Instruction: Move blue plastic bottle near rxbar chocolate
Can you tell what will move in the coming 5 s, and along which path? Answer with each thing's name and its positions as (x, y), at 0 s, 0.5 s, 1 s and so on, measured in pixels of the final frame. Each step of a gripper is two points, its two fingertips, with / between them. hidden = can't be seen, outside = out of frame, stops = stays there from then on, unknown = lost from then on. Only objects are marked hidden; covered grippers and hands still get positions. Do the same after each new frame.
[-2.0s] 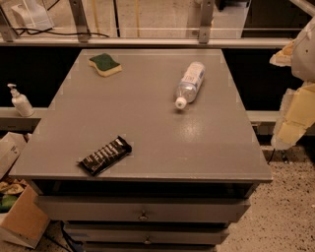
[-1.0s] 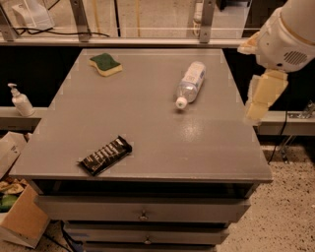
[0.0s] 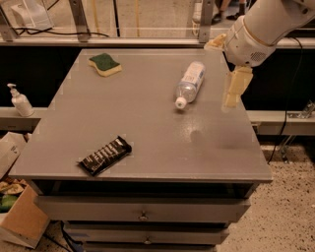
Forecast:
clear plastic bottle with blue label: (190, 84) (190, 84) (190, 84) (190, 84) (190, 84) (190, 84) (190, 84) (190, 86) (190, 87) (190, 91) (192, 100)
robot gripper: (205, 47)/(227, 109) (198, 48)/(226, 109) (187, 47)/(222, 103) (179, 47)/(220, 97) (174, 47)/(221, 90) (176, 51)/(224, 89) (177, 59)/(224, 94) (179, 66)/(217, 94) (181, 72)/(210, 95) (183, 79)/(207, 99) (184, 86)/(209, 108)

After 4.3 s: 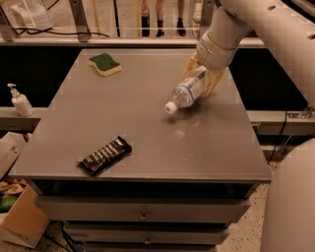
clear plastic bottle with blue label: (190, 89) (191, 97) (193, 106) (190, 116) (182, 127) (173, 139) (159, 149) (144, 148) (139, 146) (140, 145) (142, 146)
robot gripper: (183, 77)/(206, 95) (184, 84)/(208, 105) (185, 91)/(211, 114) (183, 100)/(209, 124) (173, 112)/(200, 136) (164, 124)/(191, 148) (151, 132)/(179, 157) (134, 131)/(164, 156) (128, 129)/(158, 154) (128, 127)/(157, 152) (131, 128)/(159, 152)

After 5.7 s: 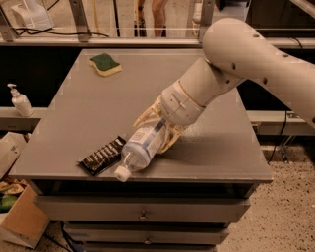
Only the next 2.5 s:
robot gripper: (133, 127)/(160, 153) (129, 121)/(162, 154) (120, 105)/(168, 158) (121, 104)/(175, 160) (136, 81)/(192, 141) (151, 58)/(209, 121)

